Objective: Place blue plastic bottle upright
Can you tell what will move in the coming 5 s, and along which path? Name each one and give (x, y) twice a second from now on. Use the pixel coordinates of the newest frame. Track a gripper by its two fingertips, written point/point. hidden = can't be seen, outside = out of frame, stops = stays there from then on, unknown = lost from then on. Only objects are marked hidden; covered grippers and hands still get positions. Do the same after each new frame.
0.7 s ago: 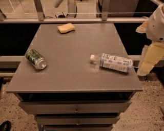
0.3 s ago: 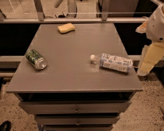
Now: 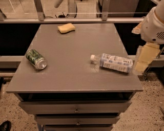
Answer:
clear plastic bottle with blue label: (112, 63) (112, 63) (112, 63) (112, 63) (112, 63) (112, 62) (112, 59) (109, 50) (104, 42) (99, 37) (97, 37)
robot gripper with yellow fingers: (136, 73)/(133, 31) (122, 73)/(121, 36) (112, 75)/(112, 40) (106, 76)/(107, 44) (104, 73)/(105, 46) (103, 69)/(104, 51) (103, 65)/(104, 52) (100, 54)/(101, 40) (96, 46)/(98, 31) (92, 39)/(97, 25) (92, 38)/(98, 25)

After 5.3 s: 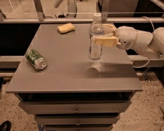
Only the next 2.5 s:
clear plastic bottle with blue label: (96, 38) (97, 43) (97, 48) (98, 51) stops
robot gripper with yellow fingers: (92, 39)/(99, 27) (93, 44)/(99, 33) (94, 50)/(100, 37) (95, 56)/(100, 40) (102, 64)/(103, 37) (108, 69)/(105, 35)

